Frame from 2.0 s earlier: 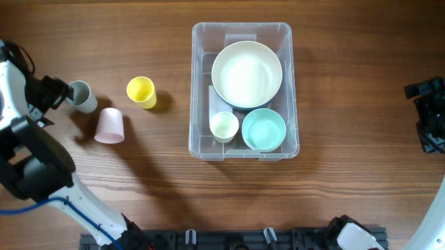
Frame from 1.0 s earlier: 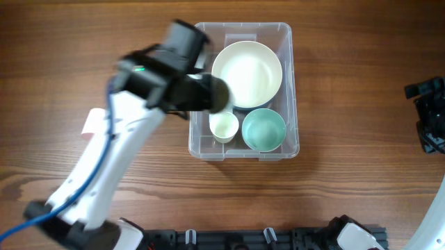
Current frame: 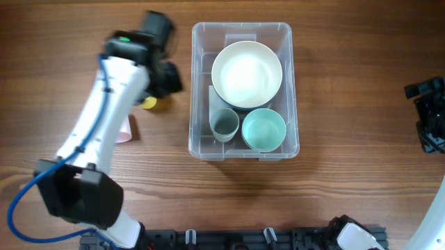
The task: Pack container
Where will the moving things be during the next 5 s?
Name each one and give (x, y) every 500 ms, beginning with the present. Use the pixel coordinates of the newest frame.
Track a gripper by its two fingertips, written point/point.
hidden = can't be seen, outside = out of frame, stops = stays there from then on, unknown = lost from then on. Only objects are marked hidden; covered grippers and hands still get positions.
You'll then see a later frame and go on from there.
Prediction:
yellow cup: (142, 92) (143, 93) (166, 99) (216, 109) (225, 120) stops
pink cup: (118, 126) (106, 125) (102, 125) (107, 125) (109, 125) (104, 126) (102, 124) (107, 119) (102, 115) (102, 102) hidden
robot's left gripper: (148, 97)/(175, 89) (129, 96)/(141, 90) (134, 92)/(134, 92) (211, 111)/(211, 111) (152, 121)/(184, 118) (85, 154)/(110, 134) (105, 147)/(123, 129) (108, 130)/(119, 120) (114, 120)/(114, 120) (114, 109)/(114, 109) (183, 126)/(183, 126)

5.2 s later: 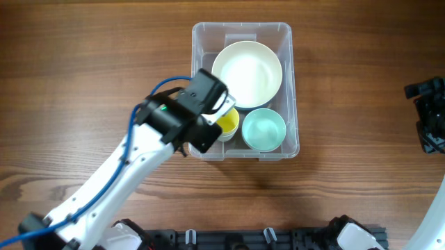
robot's left gripper: (203, 129)/(203, 129) (220, 119)/(220, 119) (207, 111)/(229, 142) (90, 104)/(134, 88) (49, 122)/(85, 90) (49, 122)/(85, 90) (49, 122)/(85, 90) (49, 122)/(85, 90) (49, 121)/(85, 90) (89, 133)/(116, 110) (115, 152)/(143, 139)
robot's right gripper: (408, 89)/(420, 126) (408, 89)/(420, 126) (408, 89)/(420, 126) (407, 89)/(420, 127) (407, 89)/(420, 126) (358, 124)/(386, 147) (313, 143)/(350, 135) (300, 154)/(332, 148) (299, 156)/(331, 151) stops

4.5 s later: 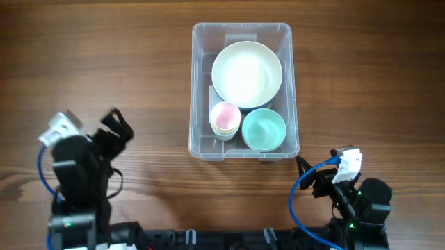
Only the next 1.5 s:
robot's left gripper: (89, 133)/(116, 110) (115, 152)/(143, 139) stops

